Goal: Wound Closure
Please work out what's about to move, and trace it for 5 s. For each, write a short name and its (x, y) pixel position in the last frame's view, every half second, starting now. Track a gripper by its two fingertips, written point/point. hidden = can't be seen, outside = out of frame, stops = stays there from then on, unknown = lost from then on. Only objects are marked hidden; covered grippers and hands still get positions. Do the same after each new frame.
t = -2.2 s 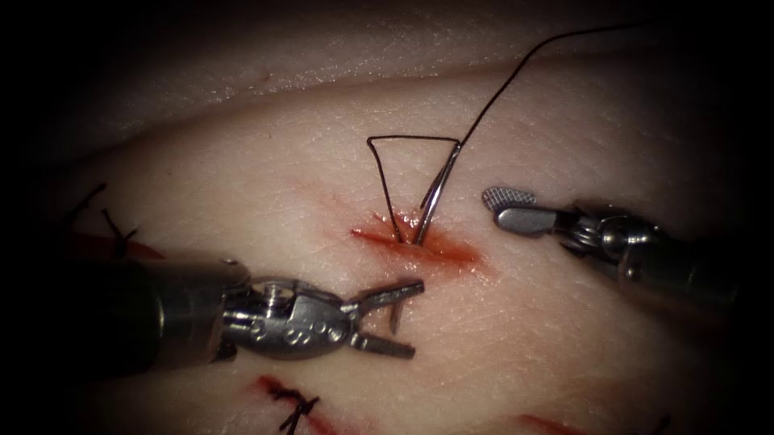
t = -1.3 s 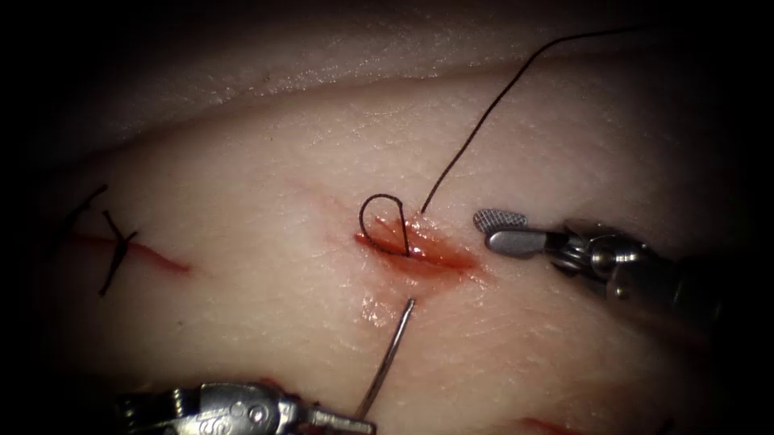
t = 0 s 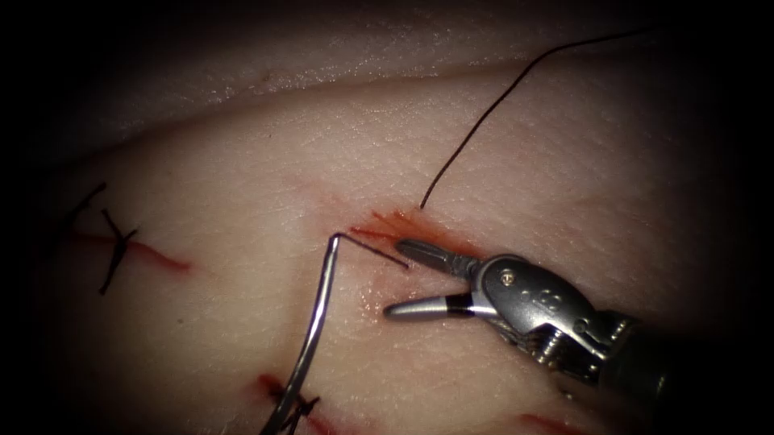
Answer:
curved metal suture needle: (307, 344) (287, 340) (225, 340) (138, 294) (141, 280) (164, 283) (163, 259) (150, 226) (145, 223) (128, 205) (106, 182)
black suture thread: (472, 139) (466, 151) (417, 218) (381, 202) (377, 211) (382, 245) (373, 238) (359, 210) (355, 213) (343, 227) (331, 232)
left gripper: outside outside outside (99, 389)/(106, 424) (109, 367)/(120, 407) (141, 369)/(153, 407) (141, 336)/(153, 374) (124, 292)/(138, 330) (119, 287)/(132, 324) (100, 264)/(111, 300) (74, 235)/(85, 271)
right gripper: (398, 247)/(386, 313) (394, 284)/(391, 295) (392, 382)/(384, 422) (396, 306)/(381, 386) (387, 250)/(371, 323) outside outside (398, 269)/(385, 326) (410, 308)/(404, 335) (423, 331)/(410, 401) (430, 334)/(417, 403)

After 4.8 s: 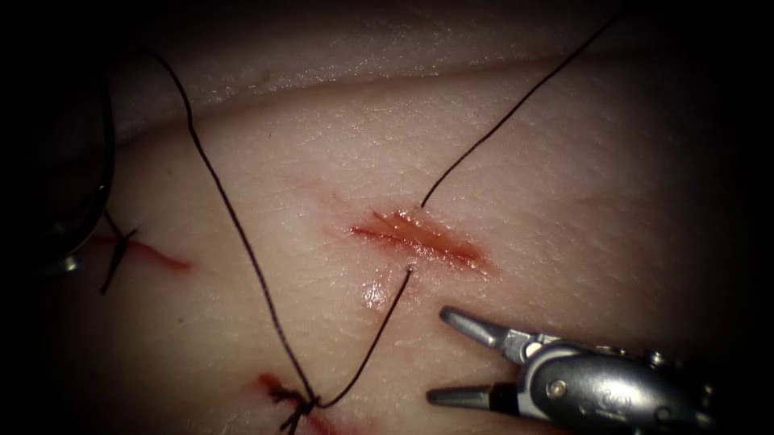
curved metal suture needle: (99, 176) (115, 190) (132, 203) (137, 207) (140, 209) hidden hidden hidden hidden (127, 199) (141, 210)
black suture thread: (333, 227) (330, 239) (327, 251) (330, 254) (333, 262) (329, 272) (324, 272) (324, 268) (311, 268) (299, 268) (287, 266)
left gripper: (65, 226)/(76, 262) (86, 248)/(99, 283) (108, 269)/(121, 304) (114, 272)/(127, 307) (117, 273)/(131, 308) outside outside (21, 210)/(33, 242) (62, 232)/(75, 265) (104, 254)/(117, 288) (127, 270)/(141, 303)
right gripper: (441, 313)/(427, 396) (412, 366)/(403, 413) (382, 418)/(380, 429) (416, 352)/(408, 409) (452, 311)/(442, 393) (471, 292)/(462, 370) (431, 263)/(423, 335) (408, 250)/(402, 320) outside outside (382, 429)/(381, 433)

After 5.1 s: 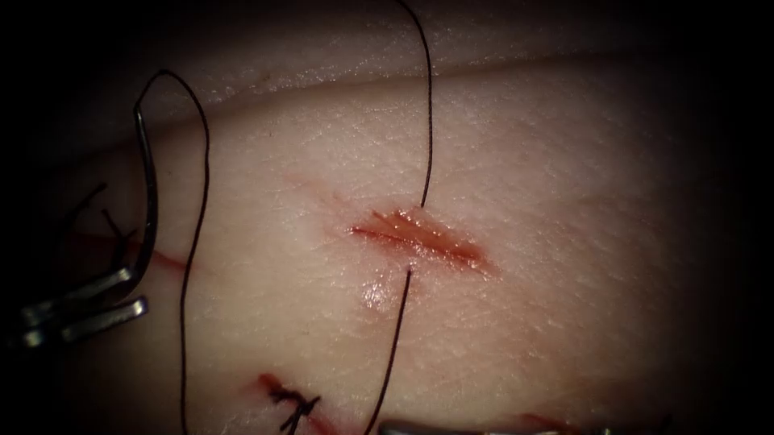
curved metal suture needle: (144, 213) (148, 214) (149, 216) (156, 220) (159, 222) stops
black suture thread: (284, 266) (284, 266) (284, 264) (287, 263) (282, 270) (283, 273) (284, 273) (284, 273) (291, 277) (297, 284) (295, 288)
left gripper: (131, 273)/(145, 306) (135, 274)/(150, 307) (138, 277)/(153, 310) (146, 281)/(159, 313) (150, 283)/(165, 316) stops
right gripper: (382, 429)/(381, 433) (432, 294)/(429, 373) (398, 281)/(397, 309) (409, 328)/(407, 339) outside (397, 433)/(397, 433) (440, 289)/(439, 371) (393, 262)/(393, 331) (407, 328)/(406, 348) outside outside

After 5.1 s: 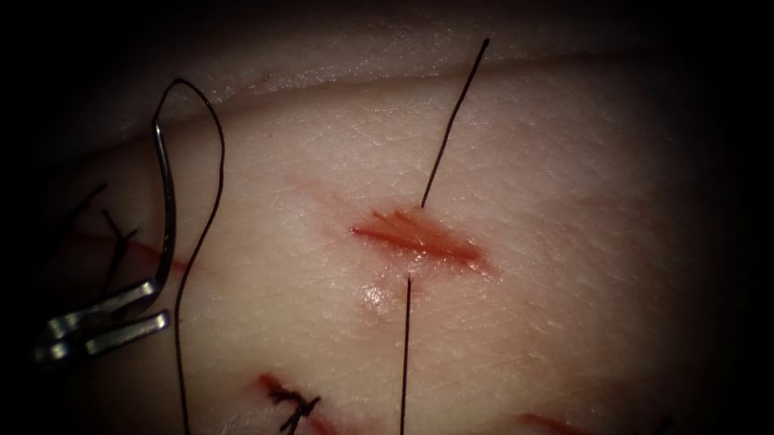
curved metal suture needle: (162, 225) (164, 226) (166, 228) (168, 234) (167, 254) (166, 274) stops
left gripper: (155, 286)/(169, 319) (158, 288)/(172, 321) (161, 289)/(174, 322) (161, 281)/(177, 322) (147, 234)/(180, 315) (133, 188)/(183, 307) (97, 182)/(154, 319) (221, 236)/(254, 364) (394, 305)/(390, 403) (447, 366)/(431, 420) (447, 428)/(431, 433)
right gripper: outside outside outside (460, 108)/(428, 154) (469, 97)/(438, 147) (478, 87)/(448, 140) (511, 143)/(487, 213) (542, 195)/(520, 268) (553, 218)/(528, 293) (550, 229)/(525, 306) (547, 239)/(521, 315)

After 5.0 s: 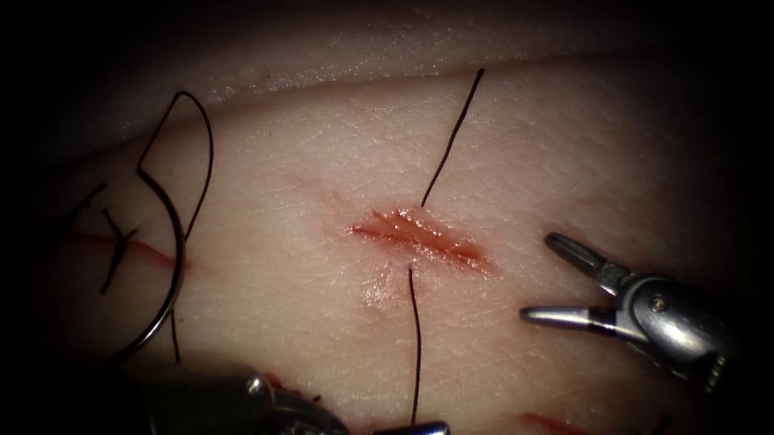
black suture thread: (291, 290) (291, 290) (294, 286) (290, 286) (291, 282) (293, 276) (293, 272) (292, 271) (288, 267) (282, 262) (276, 256)
left gripper: (447, 428)/(431, 433) (443, 415)/(437, 426) (452, 389)/(449, 401) (443, 386)/(440, 398) (439, 377)/(427, 411) (436, 367)/(414, 428) (438, 381)/(409, 433) (426, 398)/(399, 433) (388, 389)/(369, 419) (340, 368)/(329, 391) (292, 348)/(288, 364)
right gripper: (547, 239)/(521, 315) (515, 262)/(498, 344) (445, 272)/(434, 353) (386, 309)/(384, 334) (386, 279)/(385, 292) (400, 232)/(398, 244) (404, 203)/(402, 217) (402, 195)/(400, 209) (407, 200)/(403, 229) (416, 210)/(410, 265) (426, 221)/(417, 302)

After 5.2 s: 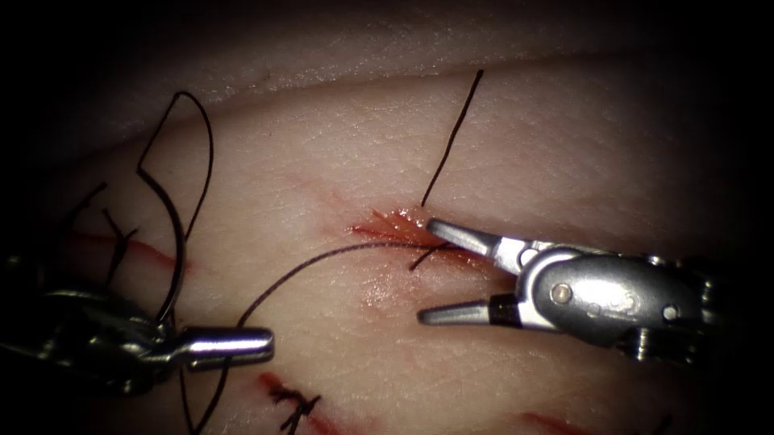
black suture thread: (273, 254) (272, 250) (270, 246) (272, 246) (278, 248) (286, 254) (294, 261) (278, 257) (268, 249) (267, 253) (269, 259)
left gripper: (273, 340)/(272, 353) (277, 308)/(277, 322) (282, 277)/(281, 291) (302, 257)/(302, 270) (340, 253)/(339, 265) (369, 276)/(367, 288) (398, 299)/(396, 312) (406, 247)/(402, 261) (424, 191)/(419, 206) (411, 189)/(407, 204) (391, 201)/(386, 215)
right gripper: (429, 225)/(420, 317) (398, 226)/(393, 287) (367, 227)/(367, 258) (357, 226)/(358, 239) (373, 227)/(373, 242) (365, 187)/(353, 230) (358, 146)/(334, 217) (331, 205)/(325, 277) (322, 251)/(328, 317) (330, 253)/(339, 326) (341, 247)/(351, 331)

